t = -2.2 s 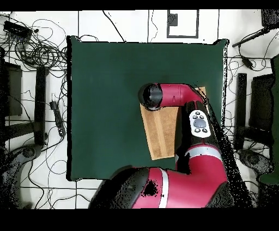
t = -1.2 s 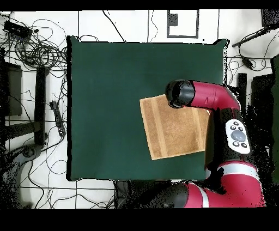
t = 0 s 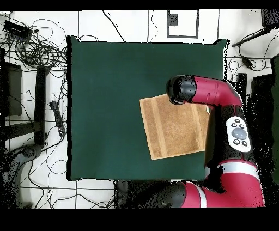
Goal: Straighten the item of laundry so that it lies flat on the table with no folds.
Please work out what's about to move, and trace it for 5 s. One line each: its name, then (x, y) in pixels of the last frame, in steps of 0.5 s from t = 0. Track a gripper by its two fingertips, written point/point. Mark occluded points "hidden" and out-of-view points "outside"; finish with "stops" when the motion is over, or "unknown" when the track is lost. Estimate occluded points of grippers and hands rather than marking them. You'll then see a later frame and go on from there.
gripper: (176, 85)/(185, 87) (175, 84)/(183, 85) (173, 87)/(182, 88) (169, 96)/(178, 97) (166, 101)/(175, 102) (165, 102)/(174, 103) (164, 102)/(173, 103) (157, 102)/(165, 102) (152, 102)/(161, 102) stops

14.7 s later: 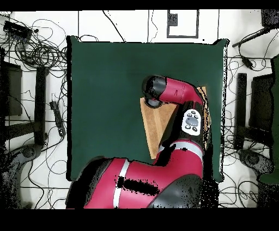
gripper: (154, 99)/(162, 101) (154, 99)/(159, 100) (156, 99)/(156, 99) stops

